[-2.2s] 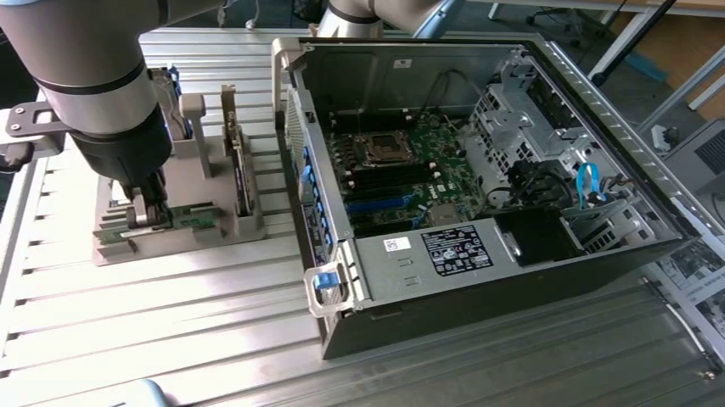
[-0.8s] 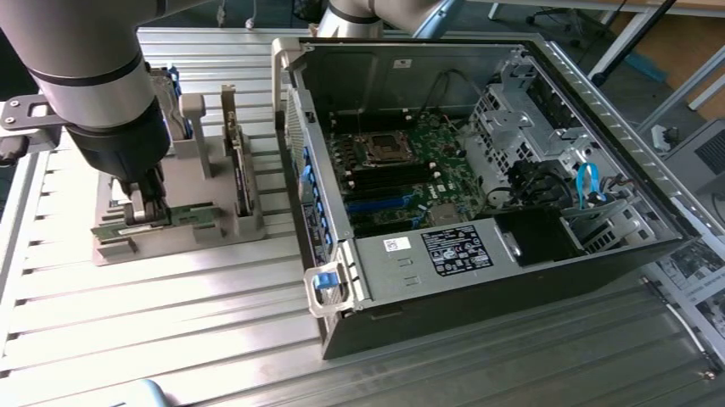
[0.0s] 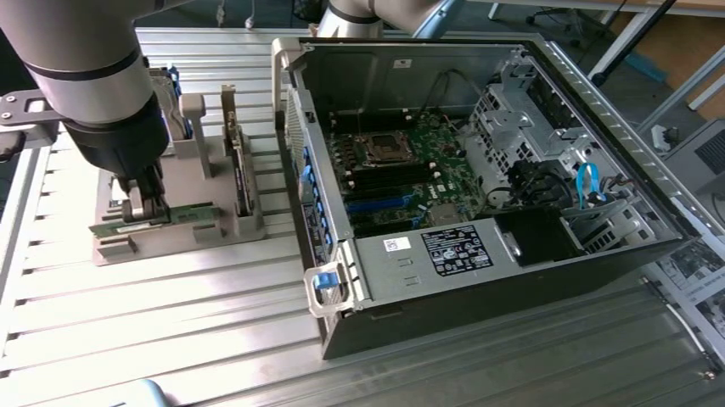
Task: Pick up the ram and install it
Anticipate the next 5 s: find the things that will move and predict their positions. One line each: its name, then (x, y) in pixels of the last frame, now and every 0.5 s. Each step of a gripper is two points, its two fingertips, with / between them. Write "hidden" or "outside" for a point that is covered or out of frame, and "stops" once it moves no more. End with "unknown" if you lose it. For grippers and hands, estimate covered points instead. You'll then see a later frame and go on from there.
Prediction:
green RAM stick: (153, 220) (152, 220) (151, 219) (150, 218) (149, 216) (148, 215) (146, 214) (145, 212) stops
gripper: (158, 216)/(158, 218) (158, 215)/(158, 217) (157, 214)/(157, 215) (156, 212)/(156, 214) (155, 210)/(156, 212) (155, 208)/(155, 210) (154, 207)/(154, 208) (153, 205)/(153, 207) stops

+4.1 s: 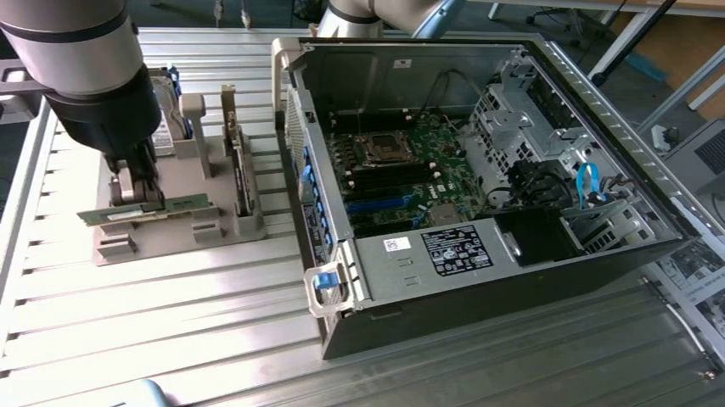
green RAM stick: (144, 210) (143, 209) (142, 207) (142, 206) (141, 204) (140, 203) (139, 201) (138, 200) stops
gripper: (152, 203)/(152, 205) (152, 202)/(152, 203) (151, 200)/(151, 202) (150, 198)/(150, 200) (149, 196)/(149, 198) (148, 194)/(149, 196) (148, 193)/(148, 194) (147, 191)/(147, 193) stops

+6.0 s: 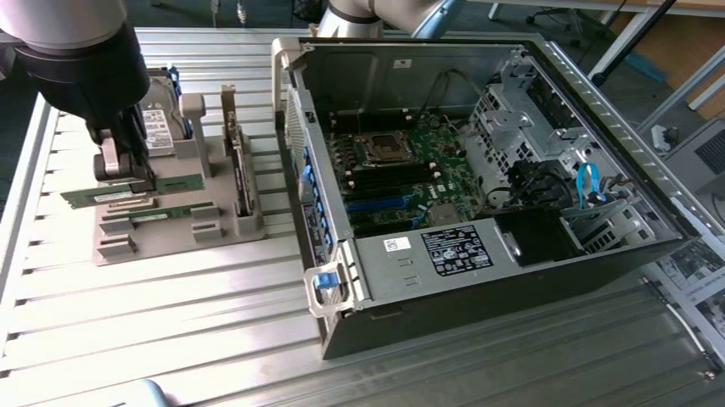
green RAM stick: (134, 191) (132, 189) (131, 187) (130, 186) (129, 184) (128, 182) (127, 181) (127, 179) stops
gripper: (143, 183)/(143, 185) (143, 181)/(143, 183) (142, 179)/(142, 181) (141, 177)/(141, 179) (140, 176)/(140, 177) (140, 174)/(140, 176) (139, 173)/(139, 174) (138, 171)/(138, 173) (137, 169)/(137, 171) stops

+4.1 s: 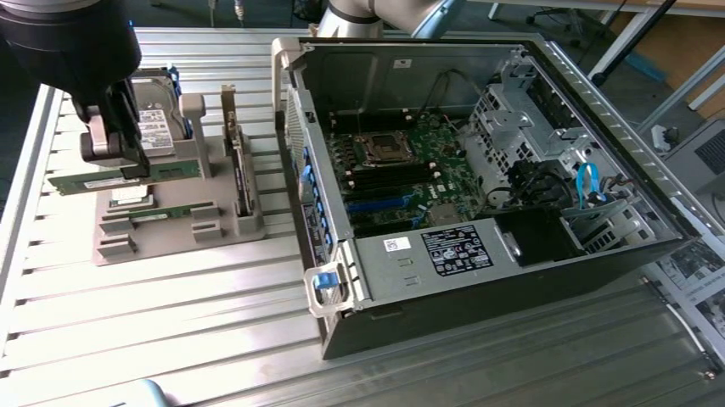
green RAM stick: (126, 177) (125, 176) (124, 174) (123, 173) (122, 171) (121, 170) (121, 168) (120, 167) (118, 166) stops
gripper: (137, 168)/(137, 170) (136, 166)/(136, 168) (135, 164)/(135, 166) (134, 162)/(134, 164) (134, 162)/(134, 164) (134, 161)/(134, 163) (133, 159)/(133, 161) (132, 157)/(132, 158) (131, 155)/(131, 157) stops

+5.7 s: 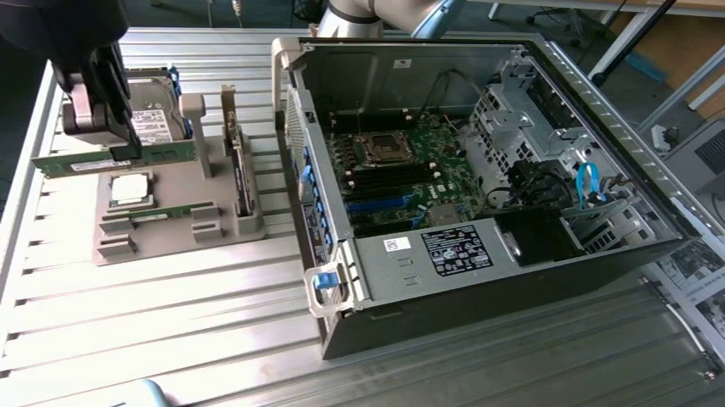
green RAM stick: (116, 159) (115, 159) (114, 158) (113, 157) (112, 156) (111, 154) (110, 153) (109, 151) stops
gripper: (129, 149)/(129, 151) (128, 148)/(128, 150) (127, 147)/(127, 149) (127, 146)/(127, 148) (126, 144)/(126, 146) (126, 143)/(126, 145) (125, 142)/(125, 144) (124, 140)/(124, 142) stops

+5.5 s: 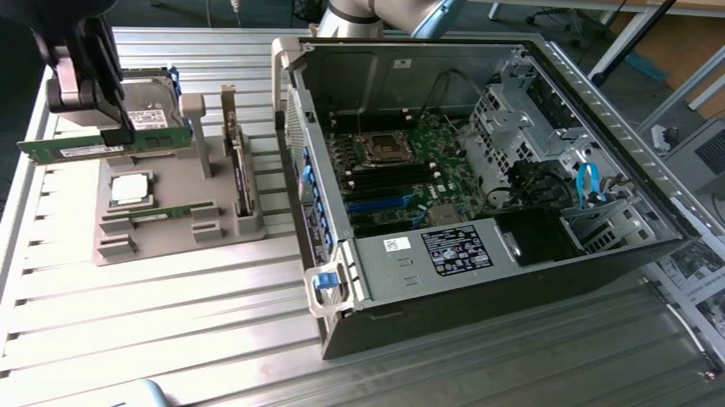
green RAM stick: (107, 146) (106, 143) (105, 142) (104, 140) (103, 139) (102, 137) (101, 136) (100, 135) stops
gripper: (122, 134)/(122, 136) (121, 132)/(121, 134) (120, 131)/(120, 133) (120, 130)/(120, 132) (119, 128)/(119, 130) (118, 127)/(118, 128) (118, 125)/(118, 127) (117, 123)/(117, 124) stops

